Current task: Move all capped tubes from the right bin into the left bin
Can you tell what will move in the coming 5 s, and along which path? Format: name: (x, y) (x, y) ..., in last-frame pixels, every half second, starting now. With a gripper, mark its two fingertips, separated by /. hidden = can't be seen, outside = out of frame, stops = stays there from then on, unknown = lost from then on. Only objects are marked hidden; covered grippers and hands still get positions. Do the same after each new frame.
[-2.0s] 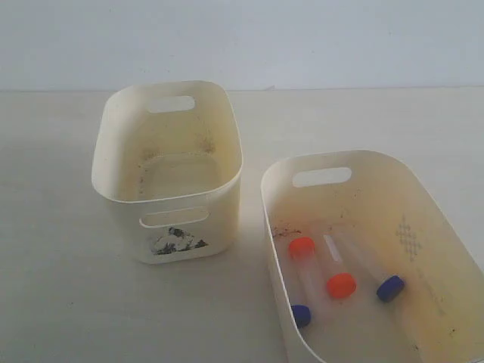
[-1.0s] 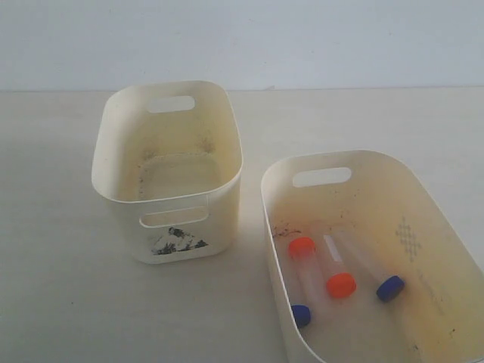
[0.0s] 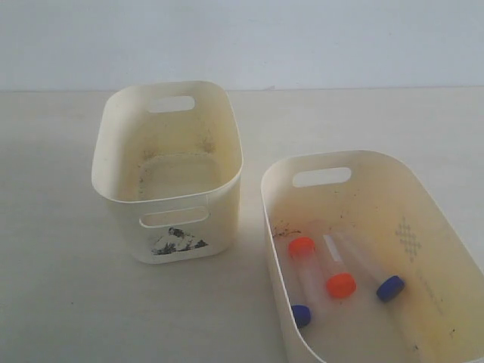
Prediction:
robot's right gripper: outside outside outside outside outside (383, 133)/(383, 133) (355, 213)/(355, 213) (336, 238)/(336, 238) (325, 235)/(325, 235) (318, 238)/(322, 237) (326, 262)/(355, 255)

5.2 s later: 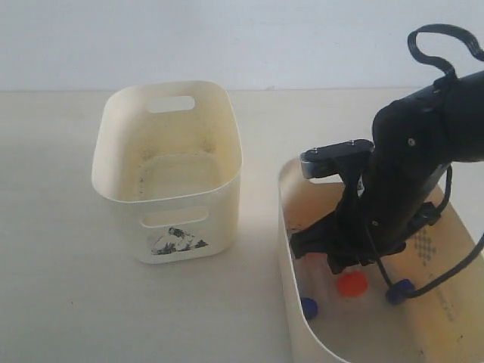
orange-capped clear tube: (345, 261) (349, 248) (292, 131) (226, 47) (180, 174) (148, 194) (143, 195) stops
orange-capped clear tube: (321, 279) (315, 276) (335, 279) (358, 281) (358, 281) (358, 281) (358, 281) (358, 281) (358, 281) (360, 281) (360, 277)
blue-capped clear tube: (300, 281) (304, 285) (302, 289) (300, 291) (300, 291) (300, 291) (300, 291) (300, 291) (300, 291) (302, 291) (305, 291)
blue-capped clear tube: (380, 265) (384, 265) (384, 262) (385, 259) (385, 259) (385, 259) (385, 259) (385, 259) (385, 259) (389, 262) (393, 264)
robot's right gripper: (332, 265)/(361, 257) (332, 274)/(356, 268) (301, 124)/(330, 122) (169, 21)/(200, 19) (166, 69)/(184, 65) outside (388, 163)/(388, 163) (359, 219)/(359, 219) (342, 242)/(342, 242) (330, 271)/(362, 271) (331, 281)/(378, 284)

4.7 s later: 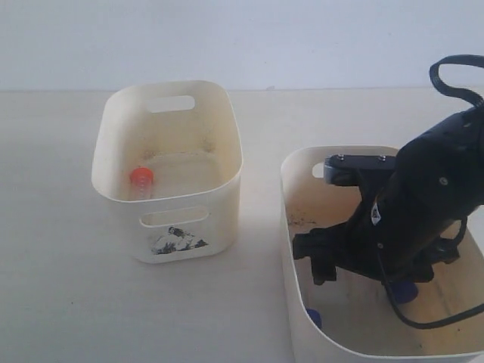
orange-capped clear tube: (361, 281) (359, 275) (340, 217) (276, 98) (217, 89) (177, 165) (161, 196) stops
robot's right gripper: (318, 276)/(382, 277) (334, 293)/(380, 295) (335, 274)/(363, 273) (228, 18)/(258, 26) (169, 117)/(175, 117) (281, 116)/(281, 115) (351, 247)/(351, 247) (339, 231)/(340, 231) (335, 262)/(335, 262) (329, 272)/(335, 272) (290, 271)/(368, 275)

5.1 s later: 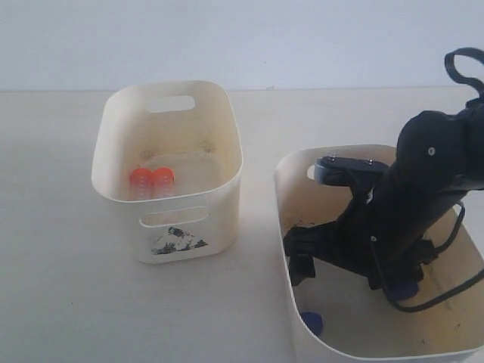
blue-capped clear tube: (303, 294) (340, 278) (330, 237) (300, 94) (204, 176) (186, 185) stops
blue-capped clear tube: (390, 262) (386, 261) (376, 258) (370, 257) stops
cream bin with checkered mark: (380, 259) (379, 258) (370, 258) (365, 258) (365, 258) (365, 258) (365, 258) (365, 258) (365, 258) (365, 258) (371, 256)
robot's right gripper: (291, 279)/(368, 282) (313, 287)/(346, 287) (305, 265)/(330, 263) outside/(277, 6) (160, 86)/(190, 90) (290, 2)/(291, 2) (444, 66)/(444, 66) (376, 220)/(376, 220) (345, 281)/(400, 241) (344, 293)/(398, 253) (347, 294)/(399, 260)

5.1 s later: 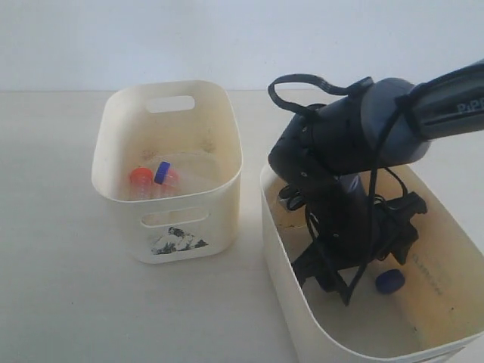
blue-capped clear tube: (187, 181) (187, 181) (187, 181) (187, 181) (187, 181) (187, 181) (187, 181) (187, 181) (187, 181) (186, 176) (184, 161)
blue-capped clear tube: (374, 256) (374, 254) (377, 255) (381, 256) (383, 257) (383, 259) (381, 257) (330, 190) (248, 132) (208, 138) hidden
cream bin with checkered mark: (372, 256) (377, 250) (378, 249) (381, 247) (383, 246) (382, 249) (381, 252) (376, 256) stops
robot's right gripper: (350, 291)/(401, 259) (370, 272)/(391, 260) (368, 277)/(398, 260) (353, 278)/(395, 258) (373, 274)/(395, 262) (365, 278)/(396, 261) (373, 275)/(396, 263) (361, 212)/(389, 203) (200, 22)/(231, 18) outside outside

